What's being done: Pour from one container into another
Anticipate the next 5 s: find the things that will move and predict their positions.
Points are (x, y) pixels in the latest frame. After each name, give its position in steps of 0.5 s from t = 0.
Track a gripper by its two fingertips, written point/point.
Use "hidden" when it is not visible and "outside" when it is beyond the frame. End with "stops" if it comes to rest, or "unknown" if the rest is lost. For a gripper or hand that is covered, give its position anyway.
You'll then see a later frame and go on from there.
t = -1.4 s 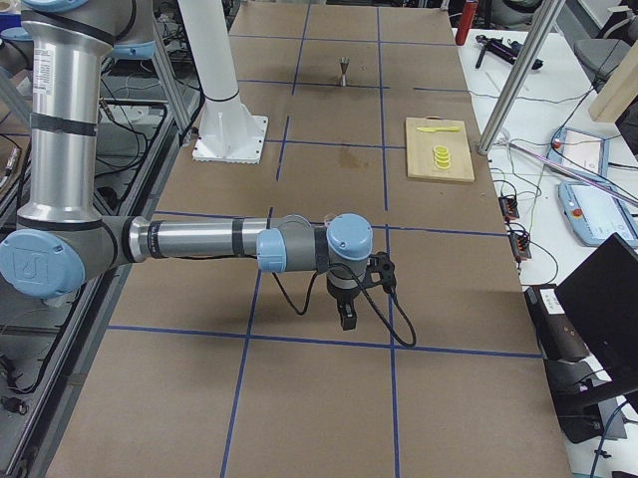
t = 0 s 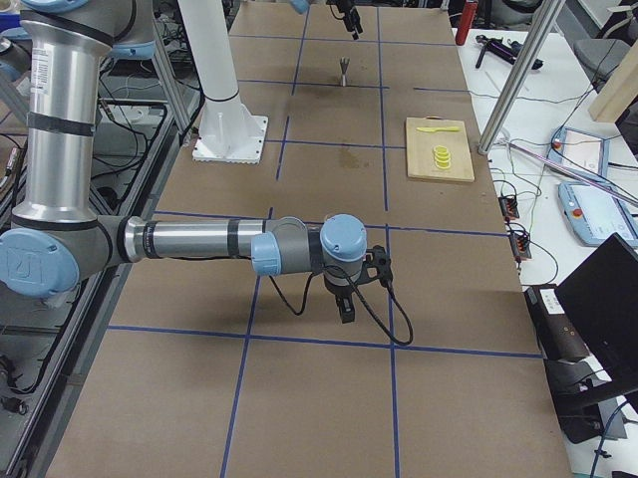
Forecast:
robot's left gripper: (356, 37)/(352, 45) (348, 38)/(345, 47) (340, 46)/(337, 56) (339, 53)/(336, 63) (339, 60)/(337, 71) (340, 69)/(338, 79) (341, 72)/(339, 81) (344, 70)/(342, 79) stops

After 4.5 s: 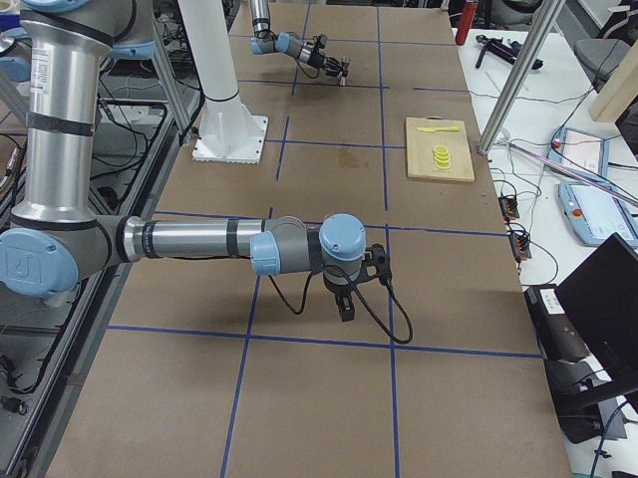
robot's right gripper: (335, 280)/(344, 313) (336, 278)/(345, 311) (343, 248)/(350, 279) (346, 214)/(350, 241) (338, 195)/(341, 223) (336, 201)/(339, 226) (322, 195)/(324, 217) (318, 203)/(318, 224) (318, 212)/(318, 232) stops

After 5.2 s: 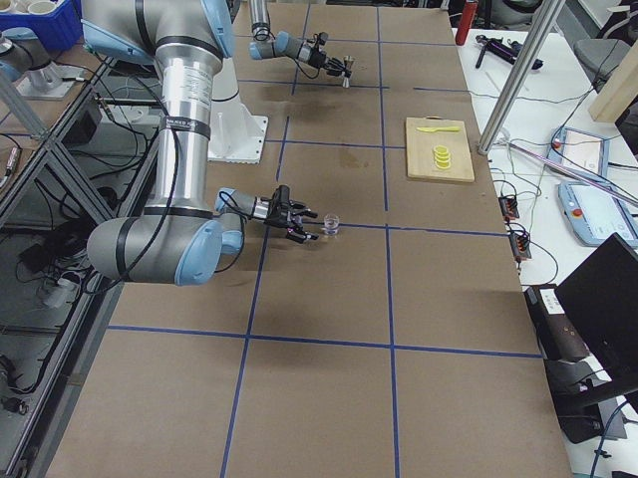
steel jigger: (347, 72) (347, 72) (347, 72) (347, 72) (347, 72) (347, 72) (347, 72) (348, 76) (349, 84) (350, 97) (347, 106)
small clear glass cup: (331, 225) (331, 225) (331, 225) (331, 225) (331, 225) (331, 225) (333, 220) (341, 205) (353, 185) (362, 158) (362, 135)
robot's left gripper: (349, 75)/(348, 77) (349, 75)/(348, 77) (349, 75)/(348, 77) (349, 75)/(348, 77) (349, 75)/(348, 77) (349, 75)/(348, 77) (349, 75)/(348, 77) (349, 79)/(348, 81) (350, 86)/(349, 89) (352, 101)/(350, 104) (352, 110)/(350, 113)
robot's right gripper: (319, 219)/(319, 239) (325, 218)/(325, 237) (330, 218)/(330, 237) (332, 217)/(332, 237) (333, 218)/(333, 236) (334, 223)/(334, 237) (335, 222)/(335, 232) (343, 211)/(345, 221) (356, 189)/(358, 198) (365, 158)/(368, 167) (366, 128)/(369, 135)

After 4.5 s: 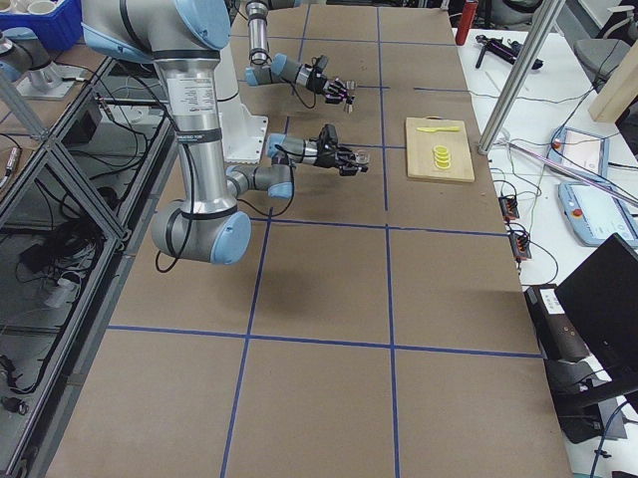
steel jigger: (350, 97) (347, 105) (345, 114) (346, 119) (347, 122) (349, 124) stops
small clear glass cup: (362, 158) (362, 136) (363, 113) (357, 107) (356, 104) (355, 100) (355, 98) stops
robot's left gripper: (352, 101)/(350, 104) (352, 109)/(351, 112) (350, 119)/(349, 122) (351, 122)/(349, 126) (353, 126)/(352, 129) stops
robot's right gripper: (365, 159)/(368, 168) (366, 129)/(369, 136) (364, 117)/(368, 123) (359, 112)/(362, 117) (355, 108)/(359, 111) (354, 106)/(359, 107) (354, 105)/(360, 105) (354, 105)/(360, 103) (354, 106)/(361, 102) (357, 106)/(364, 102) (359, 107)/(366, 102)

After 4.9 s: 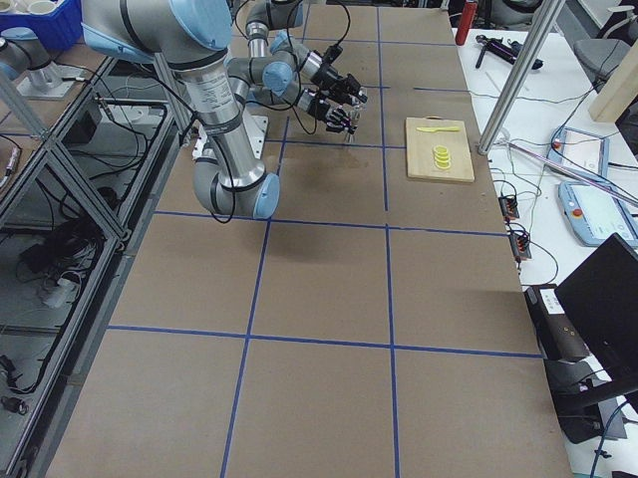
steel jigger: (352, 126) (352, 126) (352, 125) (352, 125) (352, 125) (352, 123) (353, 109) (354, 95) (354, 80) (351, 63) (348, 62)
small clear glass cup: (359, 97) (359, 97) (360, 97) (361, 96) (361, 95) (362, 96) (361, 115) (361, 135) (361, 154) (362, 171) (363, 175)
robot's left gripper: (354, 130)/(353, 133) (354, 130)/(353, 133) (354, 130)/(353, 133) (354, 129)/(353, 132) (354, 129)/(353, 132) (354, 128)/(352, 131) (356, 121)/(354, 124) (359, 102)/(357, 104) (356, 85)/(354, 88) (351, 67)/(349, 68) (351, 60)/(351, 62)
robot's right gripper: (359, 107)/(366, 102) (359, 108)/(366, 102) (359, 108)/(366, 101) (359, 105)/(367, 98) (360, 105)/(368, 97) (361, 103)/(369, 96) (363, 100)/(369, 99) (362, 119)/(366, 125) (361, 155)/(364, 164) (363, 177)/(365, 187) (364, 180)/(366, 189)

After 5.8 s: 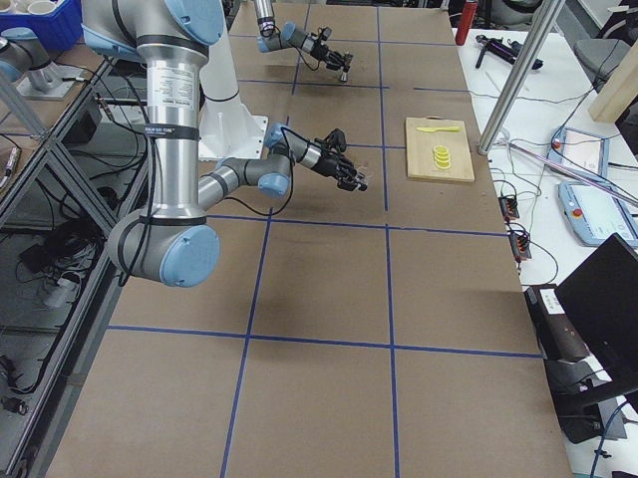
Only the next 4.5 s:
robot's left gripper: (347, 70)/(346, 72) (346, 70)/(346, 72) (346, 72)/(345, 74) (345, 72)/(344, 74) (345, 72)/(344, 74) (345, 71)/(343, 75) (344, 72)/(340, 78) (338, 67)/(332, 76) (330, 65)/(322, 74) (323, 59)/(315, 68)

